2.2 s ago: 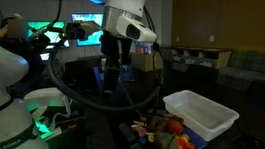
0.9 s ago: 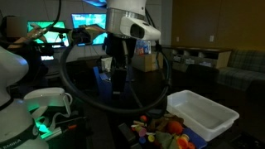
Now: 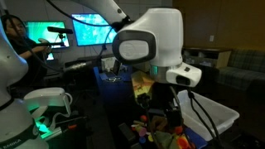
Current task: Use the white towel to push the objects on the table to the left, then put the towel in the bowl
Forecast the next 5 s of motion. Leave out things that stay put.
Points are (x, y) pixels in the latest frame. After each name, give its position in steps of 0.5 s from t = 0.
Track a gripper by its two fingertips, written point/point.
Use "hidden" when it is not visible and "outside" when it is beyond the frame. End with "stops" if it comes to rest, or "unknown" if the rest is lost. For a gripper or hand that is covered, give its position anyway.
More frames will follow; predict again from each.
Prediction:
dark grey block: (126, 132) (126, 132) (126, 132) (126, 132) (126, 132) (126, 132) (126, 132) (126, 132) (126, 132) (126, 130) (123, 126)
gripper: (171, 129)/(162, 110) outside/(184, 142) outside outside outside outside outside outside outside outside outside

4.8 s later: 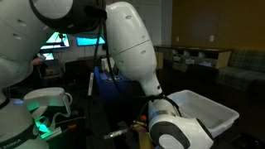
white towel: hidden (128, 147) (128, 141) (122, 126) (125, 117) (128, 113) (134, 111) (135, 114) (142, 132) (155, 147) (155, 147)
dark grey block: (125, 130) (120, 121) (115, 114) (110, 110) stops
gripper: outside outside (122, 138)/(122, 136) (122, 120)/(122, 118) (130, 112)/(131, 110) (136, 108)/(137, 107) (142, 104)/(142, 103) (137, 105)/(137, 102) (142, 121)/(142, 118) outside/(167, 147) outside

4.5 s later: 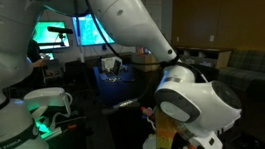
white towel: (155, 147) (155, 147) (156, 147) (156, 147) (154, 142) (146, 133) (141, 128) (138, 125) (135, 125) (129, 127) (121, 129)
orange plush ball: hidden hidden hidden (171, 125) hidden hidden hidden (157, 109) stops
green plush toy: hidden hidden hidden (160, 134) (154, 122) (148, 112) (145, 108) (144, 107) stops
brown plush toy: hidden hidden hidden (162, 116) (160, 113) hidden hidden (159, 105) stops
yellow toy cup: hidden hidden hidden hidden (180, 134) (176, 129) (174, 127) (173, 127) (172, 128) stops
small yellow lid: (152, 137) (150, 136) (149, 135) (147, 134) (142, 131) hidden hidden hidden hidden hidden hidden
gripper: (166, 147)/(166, 145) outside outside outside (161, 147)/(161, 144) (151, 131)/(151, 129) (145, 120)/(145, 118) (140, 115)/(140, 113) (137, 115)/(136, 113) (123, 119)/(123, 118) (112, 123)/(112, 123)

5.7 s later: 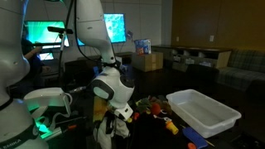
white towel: (110, 132) (102, 126) (98, 120) (98, 116) (100, 113) (103, 109) (104, 105) (105, 99) (108, 97) (111, 98) (129, 110)
dark grey block: hidden (110, 110) (110, 110) (110, 110) (112, 109) (113, 108) (114, 107) stops
gripper: (107, 126)/(107, 126) (97, 116)/(97, 116) (92, 112)/(92, 112) (92, 105)/(92, 105) (97, 101)/(97, 101) (101, 100)/(101, 100) (103, 98)/(103, 98) (105, 92)/(105, 92) (102, 87)/(102, 87) (106, 86)/(106, 86) (125, 101)/(125, 101)

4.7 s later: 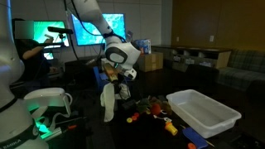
white towel: (113, 99) (139, 116) (186, 137) hidden hidden hidden (209, 147) (209, 146) (195, 143) (180, 135) (169, 128)
white plastic tub: (203, 113) (203, 113) (203, 113) (203, 113) (203, 113) (203, 113) (203, 113) (203, 112) (202, 111) (200, 107) (198, 105)
orange plush ball: (156, 109) (156, 109) (156, 109) (156, 109) (156, 109) (156, 109) (156, 109) (156, 109) (156, 109) (156, 109) (149, 107)
green plush toy: (143, 106) hidden (143, 106) (143, 106) (143, 106) (143, 106) (143, 106) (143, 106) (143, 106) (143, 106) (139, 102)
brown plush toy: (159, 105) (159, 105) (159, 105) (159, 105) (159, 105) (159, 105) (159, 105) (159, 105) (159, 105) (159, 105) (154, 102)
flat blue object: (195, 137) (195, 137) (195, 137) (195, 137) (195, 137) (193, 136) (191, 135) (184, 133) (175, 128) (164, 122) (149, 116)
yellow toy cup: (171, 128) (171, 128) (171, 128) (171, 128) (171, 128) (171, 128) (171, 128) (169, 128) (166, 129) (161, 128) (153, 124)
gripper: (111, 90)/(111, 89) (135, 107)/(135, 107) (178, 127)/(178, 127) (209, 145)/(209, 145) outside outside outside outside (192, 147)/(192, 147) (175, 134)/(175, 134) (161, 124)/(161, 123)

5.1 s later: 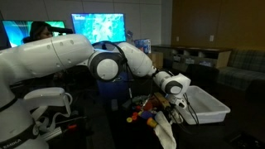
white towel: (167, 127) (157, 121) (150, 112) (144, 106) (142, 102) (147, 97) (159, 101) (173, 116) (177, 135) (167, 140) (149, 127)
orange plush ball: (148, 106) (141, 103) (136, 99) (131, 96) (130, 96) (130, 96) (130, 96) (130, 96) (130, 96) (130, 96) hidden
green plush toy: (138, 102) (132, 99) (127, 97) (123, 96) stops
brown plush toy: (153, 102) (146, 98) (141, 94) (138, 92) (137, 91) (137, 91) (137, 91) (137, 91) (137, 91) hidden hidden
flat blue object: (147, 115) (137, 111) (132, 109) (130, 107) (129, 106) (130, 106) (130, 106) (130, 106) (130, 106) (130, 106) hidden
yellow toy cup: (152, 123) (143, 117) (139, 113) (136, 112) (136, 112) (138, 112) (140, 112) (138, 112) (139, 112) (139, 113) hidden
gripper: (160, 122)/(160, 122) (149, 114)/(149, 114) (143, 106)/(143, 106) (137, 101)/(137, 101) (137, 93)/(137, 93) (145, 87)/(145, 87) (159, 91)/(159, 91) (172, 106)/(172, 106) (178, 135)/(178, 135) (160, 146)/(160, 146) (143, 131)/(143, 131)

